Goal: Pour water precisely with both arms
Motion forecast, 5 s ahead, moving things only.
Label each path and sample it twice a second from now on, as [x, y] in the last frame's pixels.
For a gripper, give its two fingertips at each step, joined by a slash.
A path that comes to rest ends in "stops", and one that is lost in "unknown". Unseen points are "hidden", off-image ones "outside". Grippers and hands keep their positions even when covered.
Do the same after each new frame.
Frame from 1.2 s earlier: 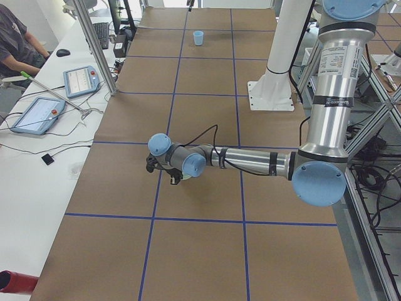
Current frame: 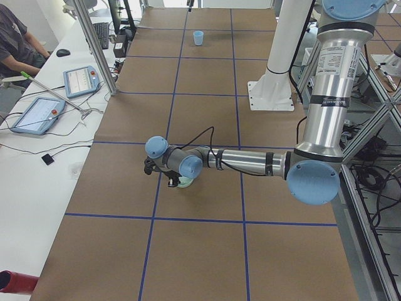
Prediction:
robot's left gripper: [179, 182]/[180, 176] [165, 176]/[170, 159] [147, 192]/[156, 172] [150, 199]/[156, 177] [159, 199]/[165, 177] [164, 201]/[169, 180] [164, 204]/[170, 182] [164, 204]/[170, 182] [165, 203]/[170, 181] [167, 206]/[172, 184] [167, 207]/[172, 185]
robot's right gripper: [191, 12]/[189, 7] [189, 11]/[188, 6] [188, 9]/[188, 4] [191, 10]/[191, 4] [192, 10]/[192, 4] [195, 11]/[195, 5] stops

